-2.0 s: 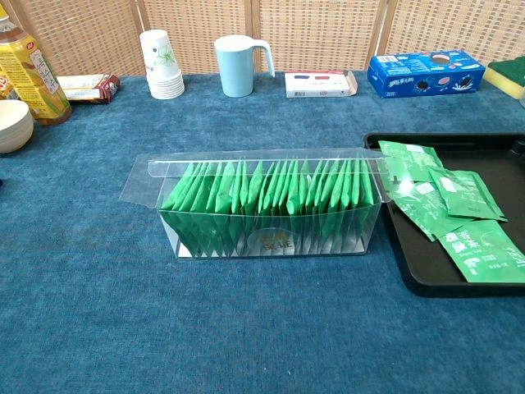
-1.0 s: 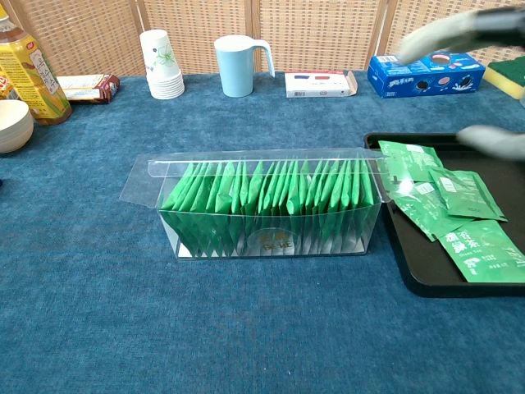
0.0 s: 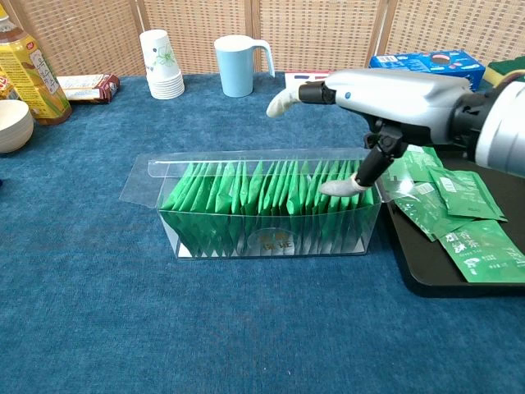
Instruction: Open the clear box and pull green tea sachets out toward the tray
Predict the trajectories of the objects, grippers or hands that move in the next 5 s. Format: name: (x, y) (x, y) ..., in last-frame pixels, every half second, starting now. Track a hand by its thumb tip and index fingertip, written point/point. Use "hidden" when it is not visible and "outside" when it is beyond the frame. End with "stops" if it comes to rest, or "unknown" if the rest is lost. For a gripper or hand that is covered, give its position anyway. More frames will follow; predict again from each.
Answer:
clear plastic box with hinged lid: (269, 204) (269, 198) (268, 187) (266, 179) (269, 172) (274, 173) (275, 177) stops
five-fingered robot hand: (322, 189)/(270, 114) (302, 150)/(266, 120) (297, 120)/(278, 120) (294, 103)/(285, 113) (295, 93)/(287, 103) (300, 94)/(286, 85) (303, 107)/(271, 56) (292, 132)/(250, 74) (301, 175)/(251, 138) (304, 186)/(258, 161) (300, 191)/(244, 165)

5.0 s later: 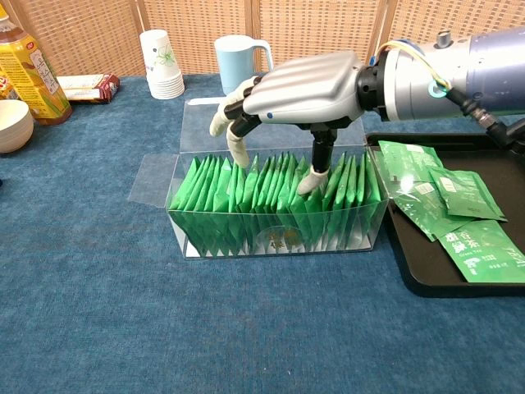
green tea sachet: (250, 204) (248, 204) (243, 204) (244, 204) (262, 205) (267, 203) (265, 194) (262, 181) (277, 131) (378, 34) (470, 12)
green tea sachet: (296, 203) (293, 204) (285, 204) (288, 205) (296, 205) (292, 205) (288, 199) (285, 190) (302, 159) (373, 60) (451, 39)
green tea sachet: (286, 204) (284, 204) (276, 204) (279, 205) (288, 205) (287, 205) (285, 202) (284, 196) (299, 173) (353, 180) (364, 183)
five-fingered robot hand: (300, 191)/(244, 165) (298, 199)/(241, 179) (287, 203)/(232, 182) (293, 206)/(236, 186) (301, 209)/(258, 190) (296, 210)/(264, 189) (288, 203)/(269, 178) (283, 190)/(272, 163) (317, 134)/(300, 112) (393, 52)/(395, 34) (477, 36)/(479, 18)

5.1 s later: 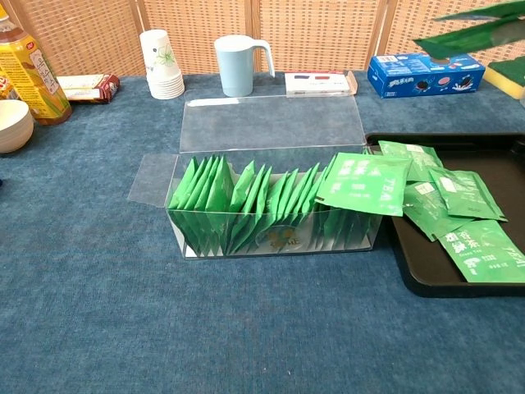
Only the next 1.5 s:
green tea sachet: (488, 12) (507, 97) (508, 209) (519, 211)
green tea sachet: (468, 39) (495, 117) (459, 188) (462, 186)
five-fingered robot hand: (495, 36)/(495, 18) (523, 86)/(510, 53) outside outside

